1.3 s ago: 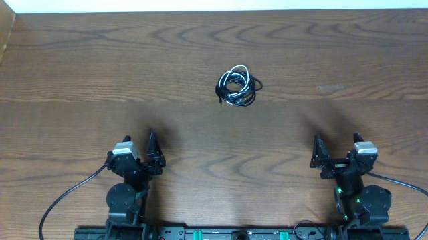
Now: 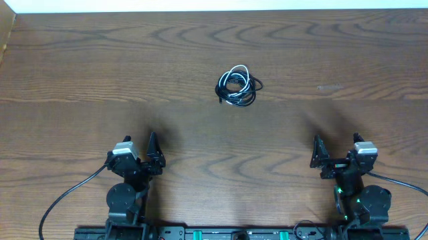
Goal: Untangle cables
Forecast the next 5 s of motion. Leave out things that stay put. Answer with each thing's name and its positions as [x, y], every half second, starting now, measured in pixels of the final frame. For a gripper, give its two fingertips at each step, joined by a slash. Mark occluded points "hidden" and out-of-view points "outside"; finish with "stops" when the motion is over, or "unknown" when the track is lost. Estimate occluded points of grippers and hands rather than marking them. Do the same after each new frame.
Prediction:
robot's right gripper: [317, 136]/[353, 134] [317, 136]/[353, 134] [317, 136]/[352, 134] [317, 136]/[352, 135] [317, 136]/[352, 135] [317, 136]/[352, 135] [317, 136]/[352, 135] [317, 136]/[352, 134] [327, 133]/[364, 137] [323, 139]/[359, 143] [318, 138]/[350, 144]

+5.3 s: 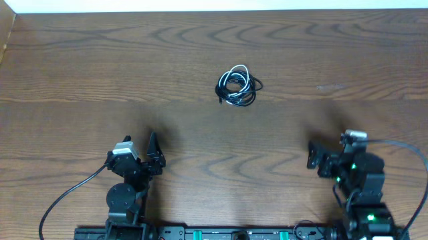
robot's left gripper: [129, 138]/[152, 134] [129, 136]/[152, 133] [121, 117]/[148, 114] [137, 51]/[163, 48] [170, 68]/[192, 57] [200, 82]/[220, 71] [191, 93]/[215, 88] [200, 93]/[223, 86] [197, 99]/[219, 92] [198, 97]/[219, 90] [214, 92]/[215, 91]
robot's right gripper: [311, 141]/[344, 144] [313, 89]/[350, 88] [298, 81]/[336, 73] [284, 62]/[321, 53] [284, 29]/[325, 21] [285, 36]/[325, 29] [284, 40]/[325, 32] [284, 41]/[325, 33] stops

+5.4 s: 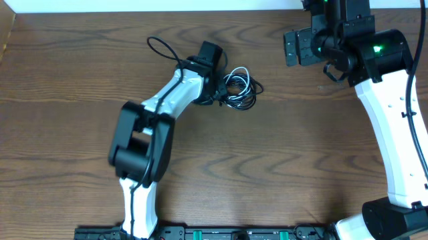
white cable: [237, 86] [225, 90] [225, 90] [224, 90] [223, 90] [221, 91] [225, 86] [275, 60] [358, 44] hidden hidden
black cable: [240, 92] [221, 94] [222, 93] [222, 93] [222, 94] [221, 94] [222, 97] [235, 106] stops
robot's left gripper: [215, 94]/[216, 94] [208, 55]/[209, 54] [202, 59]/[203, 59] [187, 61]/[188, 61] [186, 64]/[188, 63] [186, 65]/[187, 64] [186, 64]/[188, 63] [193, 66]/[195, 65] [198, 70]/[199, 69] [198, 70]/[199, 70] [197, 74]/[199, 74]
robot's right gripper: [286, 45]/[326, 36] [279, 40]/[315, 31] [244, 54]/[276, 44] [230, 93]/[249, 76] [235, 91]/[241, 68] [234, 94]/[235, 88] [236, 70]/[236, 70] [305, 8]/[305, 8] outside outside outside

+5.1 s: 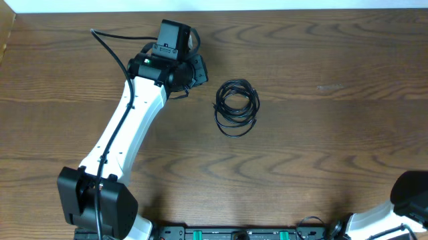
robot's left gripper: [197, 74]/[199, 74] [198, 71]/[199, 71] [198, 70]/[200, 70] [198, 70]/[200, 70] [198, 71]/[199, 71] [198, 71]/[199, 71] [196, 73]/[197, 73] [196, 74]/[197, 74] [196, 70]/[198, 70] [197, 59]/[201, 58] [194, 56]/[198, 56]
robot's right gripper: outside outside outside outside outside outside [341, 51]/[396, 15] [325, 103]/[372, 70] [313, 86]/[348, 68] [314, 77]/[350, 56] [316, 80]/[352, 59]

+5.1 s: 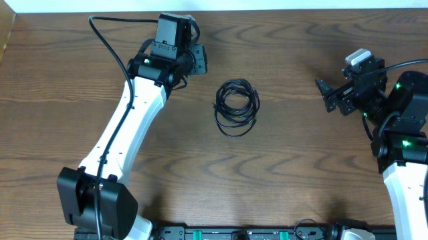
robot's left gripper: [194, 56]/[198, 56] [193, 56]/[197, 55] [193, 56]/[197, 55] [192, 56]/[197, 55] [190, 55]/[197, 55] [188, 56]/[198, 55] [186, 62]/[198, 61] [185, 66]/[197, 64] stops
robot's right gripper: [316, 80]/[352, 58] [317, 80]/[352, 58] [317, 80]/[352, 58] [314, 81]/[348, 60] [313, 69]/[347, 47] [255, 80]/[282, 68] [242, 86]/[266, 93] [240, 87]/[265, 100] [256, 68]/[286, 84] [246, 86]/[274, 100] [246, 94]/[268, 104]

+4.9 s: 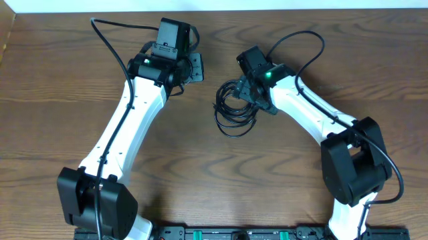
black cable: [237, 107] [237, 107] [237, 107] [237, 107] [237, 107] [237, 107] [234, 107] [237, 105] [254, 108] [295, 126] [348, 150]
robot's left gripper: [185, 67]/[197, 66] [185, 67]/[197, 66] [185, 68]/[197, 67] [185, 69]/[197, 67] [185, 69]/[197, 68] [185, 69]/[197, 68] [184, 70]/[196, 69] [183, 71]/[196, 70] [183, 71]/[195, 70] [184, 71]/[196, 70] [202, 56]/[213, 54]
robot's right gripper: [243, 93]/[268, 104] [248, 94]/[269, 103] [249, 93]/[270, 102] [251, 93]/[272, 103] [254, 97]/[270, 104] [255, 97]/[268, 103] [250, 104]/[251, 104] [248, 88]/[248, 88] [322, 15]/[322, 15] outside outside

